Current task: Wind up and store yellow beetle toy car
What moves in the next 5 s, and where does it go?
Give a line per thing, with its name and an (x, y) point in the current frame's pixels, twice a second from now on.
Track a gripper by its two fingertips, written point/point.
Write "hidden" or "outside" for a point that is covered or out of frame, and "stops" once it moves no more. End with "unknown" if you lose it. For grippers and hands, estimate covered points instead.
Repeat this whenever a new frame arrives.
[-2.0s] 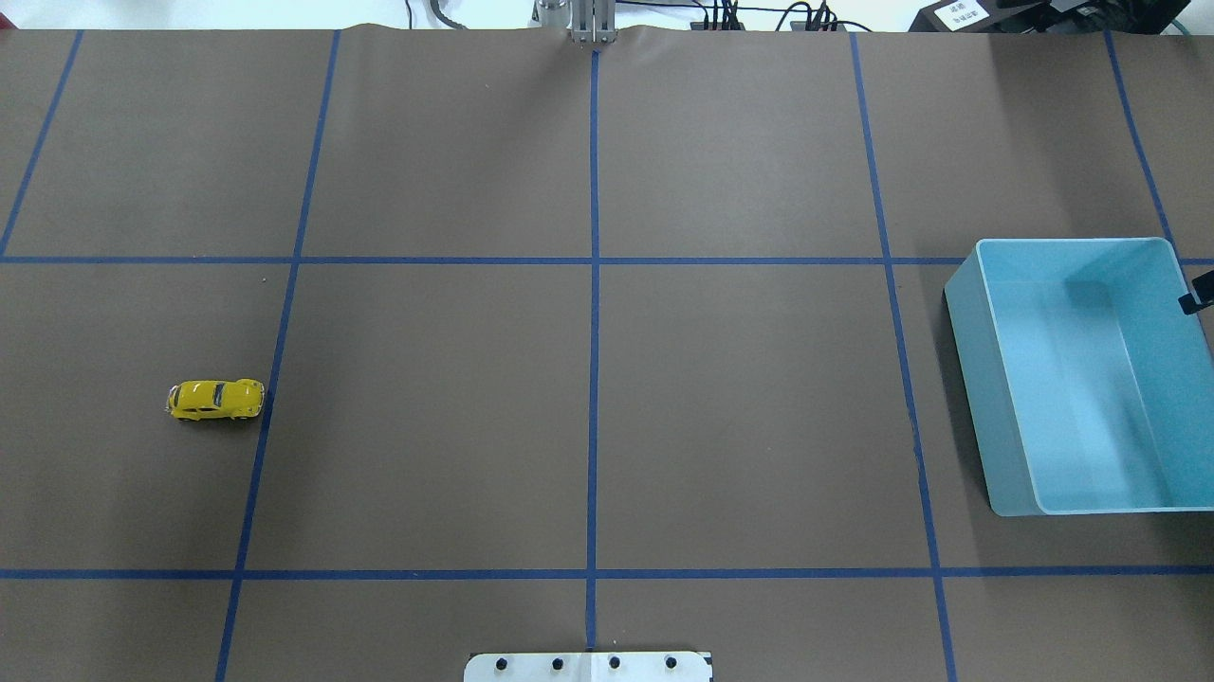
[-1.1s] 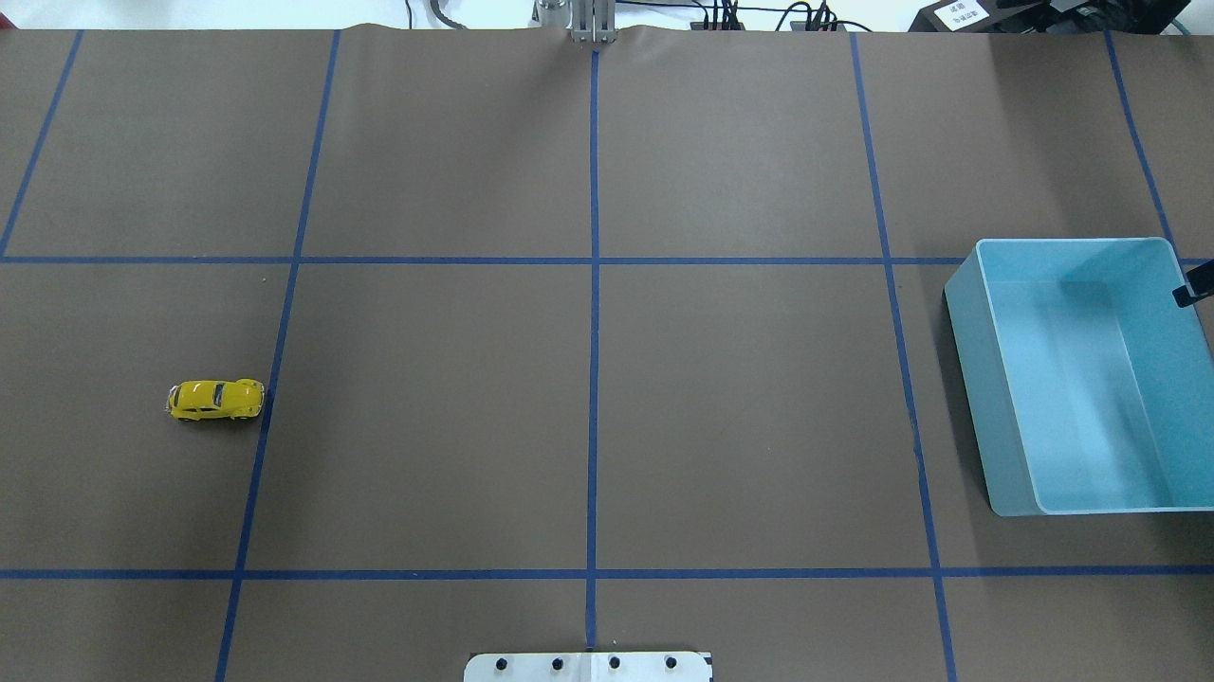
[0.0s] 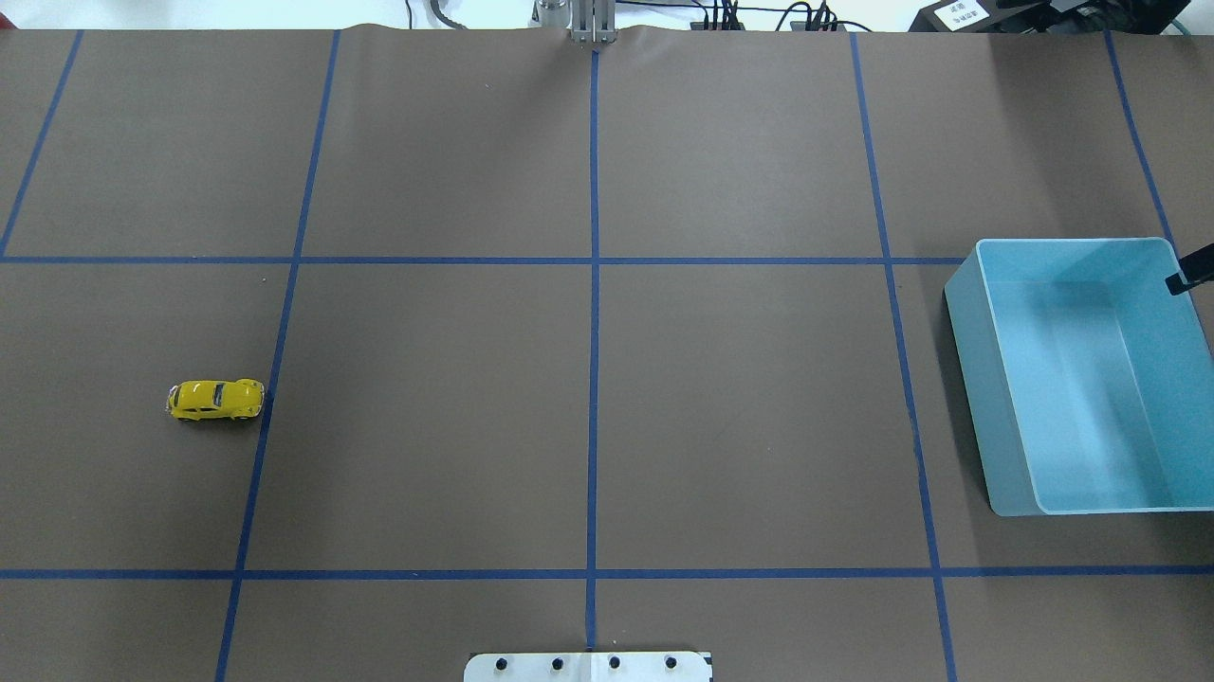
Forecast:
robot's left gripper: outside outside outside/(1, 270) (58, 215)/(72, 291) (199, 294)/(187, 373) (218, 346)/(199, 423) (210, 358)/(192, 430) (223, 358)/(207, 426) stops
robot's right gripper: (1175, 285)/outside (1187, 280)/outside outside outside outside stops

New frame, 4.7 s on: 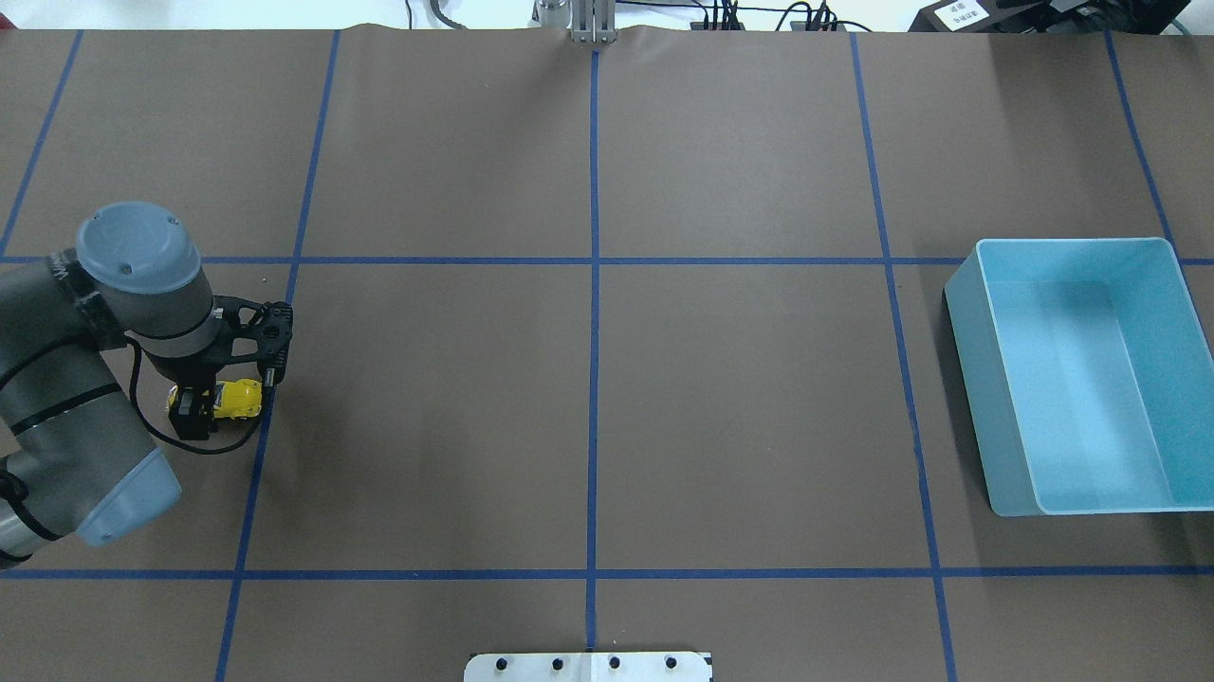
robot's left gripper: (225, 362)/(211, 427) (231, 365)/(218, 430) (232, 370)/(219, 435) (232, 378)/(218, 442) (229, 386)/(217, 444) (228, 392)/(217, 441) (218, 406)/(210, 437) (214, 400)/(206, 432) (216, 386)/(207, 418) (233, 388)/(224, 420) (229, 391)/(219, 422)

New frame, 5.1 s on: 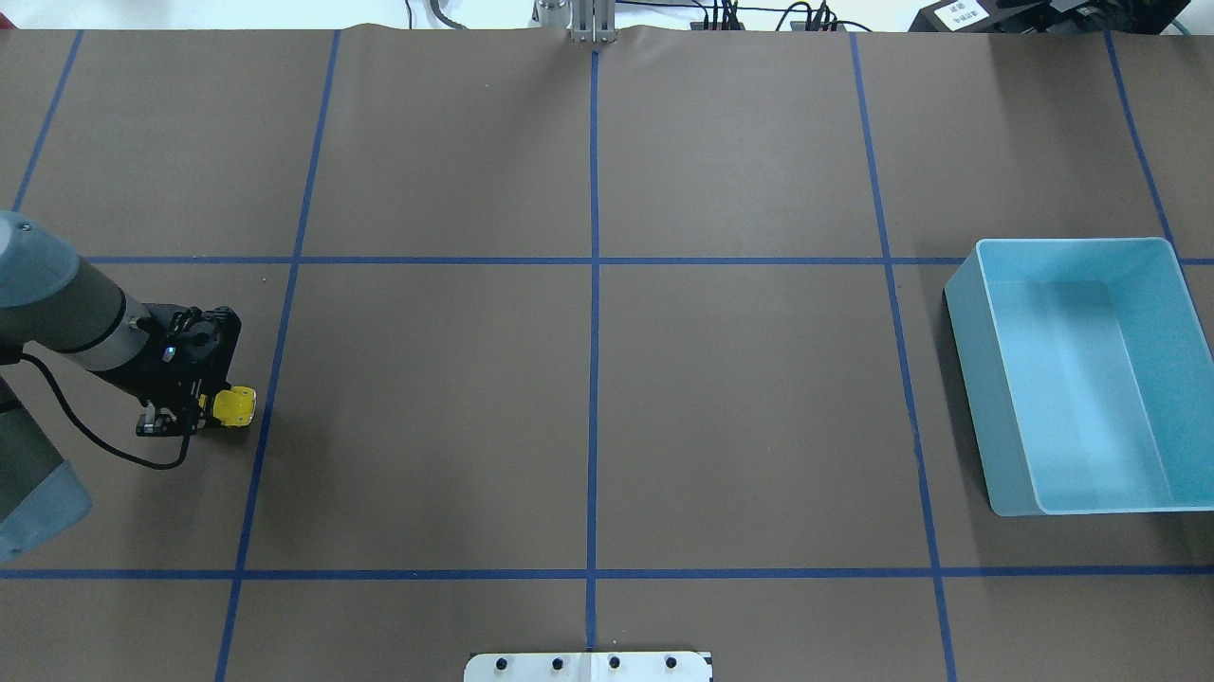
yellow beetle toy car: (209, 405) (193, 412) (175, 419) (155, 418) (127, 417) (103, 420) (82, 422) (96, 429) (308, 437) (672, 450) (928, 460)
robot's left gripper: (225, 391)/(215, 423) (205, 398)/(195, 429) (184, 406)/(174, 438) (163, 405)/(151, 436) (136, 403)/(123, 434) (109, 409)/(96, 440) (91, 409)/(77, 441) (59, 402)/(36, 457) (54, 395)/(26, 462) (62, 380)/(38, 447) (71, 340)/(62, 403)

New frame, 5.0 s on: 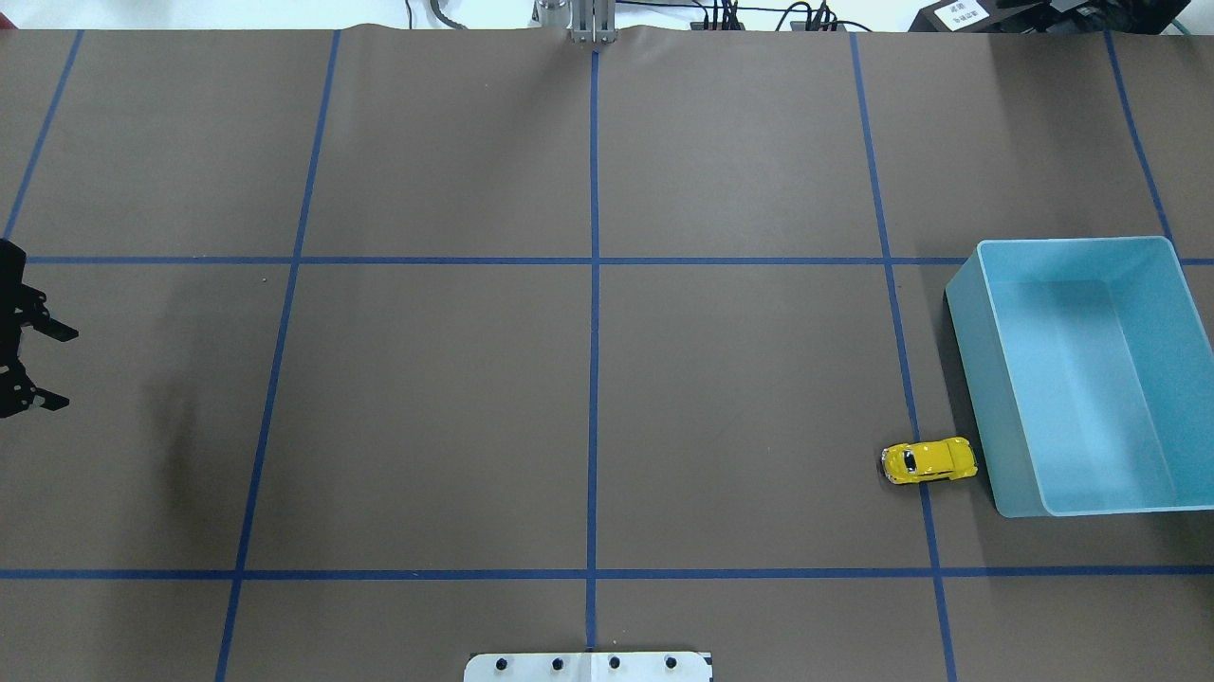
robot's left gripper: (71, 340)/(62, 403) outside/(3, 350) outside outside outside outside outside outside outside stops
robot's right gripper: outside outside (1190, 182)/outside (1090, 193)/(1155, 169) (941, 289)/(993, 246) (918, 378)/(947, 318) (929, 436)/(931, 367) (916, 463)/(908, 390) (938, 492)/(925, 419) (927, 502)/(911, 430) (924, 500)/(909, 433)

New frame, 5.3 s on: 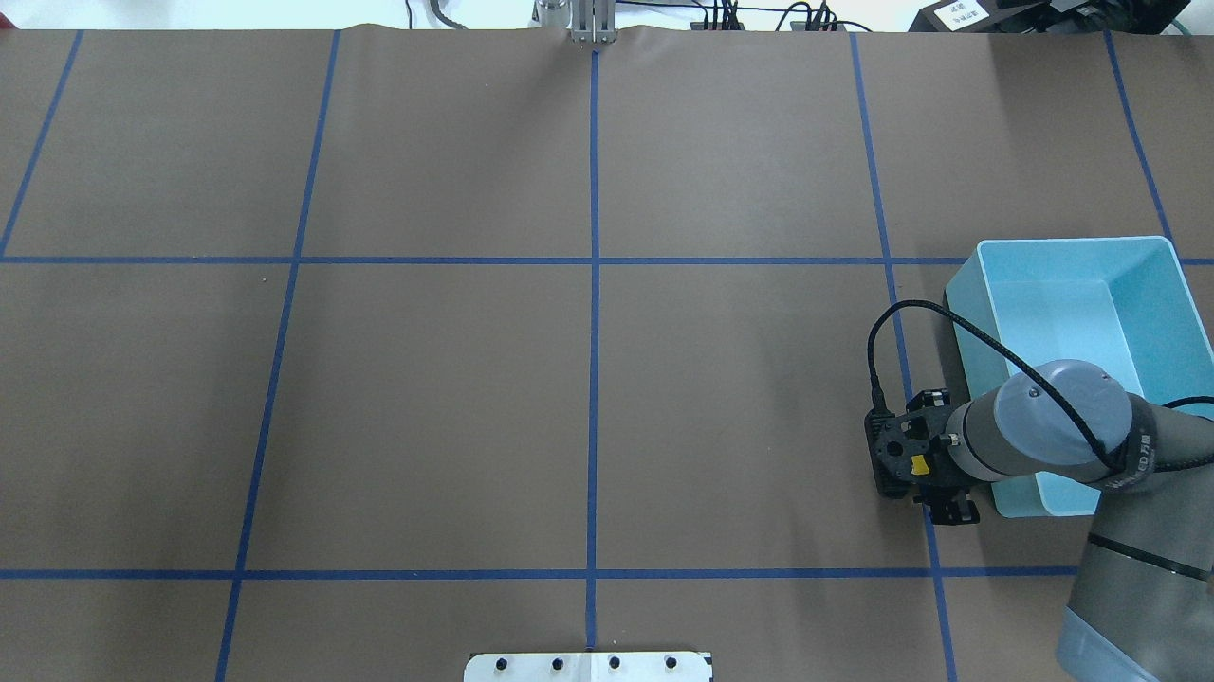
yellow beetle toy car: (926, 460) (953, 441) (981, 422) (1011, 403) (1107, 372) (1096, 370) (1110, 385) (1109, 388) (1100, 391) (1092, 392) (1089, 392)
robot's right gripper: (923, 494)/(909, 437) (921, 481)/(912, 444) (931, 469)/(922, 427) (1006, 425)/(996, 378) (1107, 387)/(1091, 343) (1090, 385)/(1077, 346) (1109, 401)/(1095, 363) (1109, 403)/(1096, 366) (1097, 406)/(1084, 370) (1096, 418)/(1078, 366) (1154, 385)/(1140, 314)

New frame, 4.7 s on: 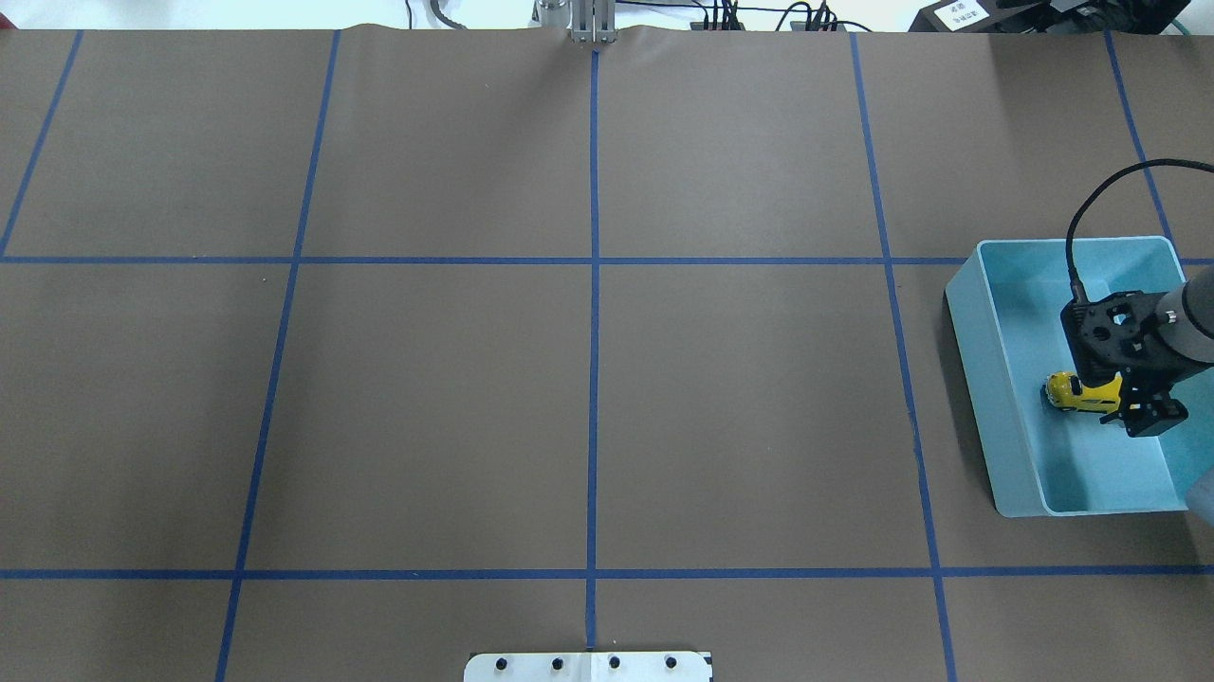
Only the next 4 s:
robot's right gripper: (1110, 416)/(1088, 347) outside outside outside outside outside outside outside outside

